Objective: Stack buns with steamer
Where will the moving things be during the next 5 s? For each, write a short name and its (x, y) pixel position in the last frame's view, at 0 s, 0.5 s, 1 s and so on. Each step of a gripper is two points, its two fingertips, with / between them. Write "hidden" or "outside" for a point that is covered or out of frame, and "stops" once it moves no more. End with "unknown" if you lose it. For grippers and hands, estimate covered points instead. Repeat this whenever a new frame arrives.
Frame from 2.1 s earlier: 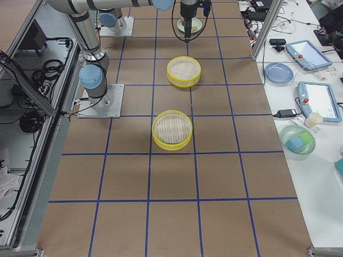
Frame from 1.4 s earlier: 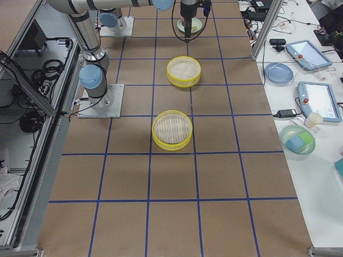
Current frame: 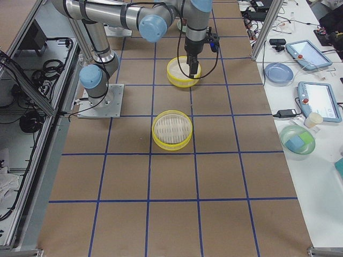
yellow steamer tray: (172, 130) (172, 130) (172, 130) (172, 130) (172, 130) (171, 130) (170, 128) (175, 119) (183, 103) (188, 87) (187, 78)
white bun: hidden hidden (193, 25) (193, 25) (191, 32) (188, 47) (185, 59) (185, 63) hidden hidden hidden
left gripper: (192, 78)/(192, 74) (187, 105)/(187, 101) (181, 133)/(182, 128) (176, 145)/(177, 141) (172, 150)/(173, 147) (172, 150)/(173, 147) (173, 148)/(174, 146) (180, 138)/(180, 136) (188, 120)/(189, 118) (193, 102)/(193, 100) (191, 91)/(192, 89)
right gripper: outside outside (193, 27)/(194, 23) (193, 27)/(194, 23) (191, 34)/(192, 30) (188, 48)/(188, 45) (185, 59)/(185, 56) (185, 61)/(185, 57) (188, 51)/(188, 47) (191, 37)/(191, 33) (191, 29)/(191, 26)

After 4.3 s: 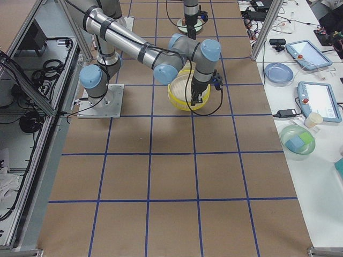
yellow steamer tray: (189, 90) (188, 82) (187, 73) (186, 65) stops
brown bun: (184, 22) hidden hidden hidden hidden hidden hidden hidden (189, 20) (188, 32) (188, 45)
left gripper: (193, 106)/(194, 104) (192, 96)/(192, 94) (190, 85)/(191, 83) (189, 75)/(189, 73) (189, 74)/(190, 72) (188, 76)/(188, 73) (187, 75)/(188, 72) (194, 60)/(194, 56) (196, 39)/(196, 36) stops
right gripper: (191, 40)/(191, 36) (191, 32)/(191, 29) (190, 25)/(191, 21) (190, 18)/(190, 14) (187, 20)/(188, 17) (187, 21)/(188, 18) (187, 22)/(187, 19) (186, 23)/(187, 20) (189, 21)/(189, 18) (190, 32)/(189, 29) (190, 44)/(189, 41)

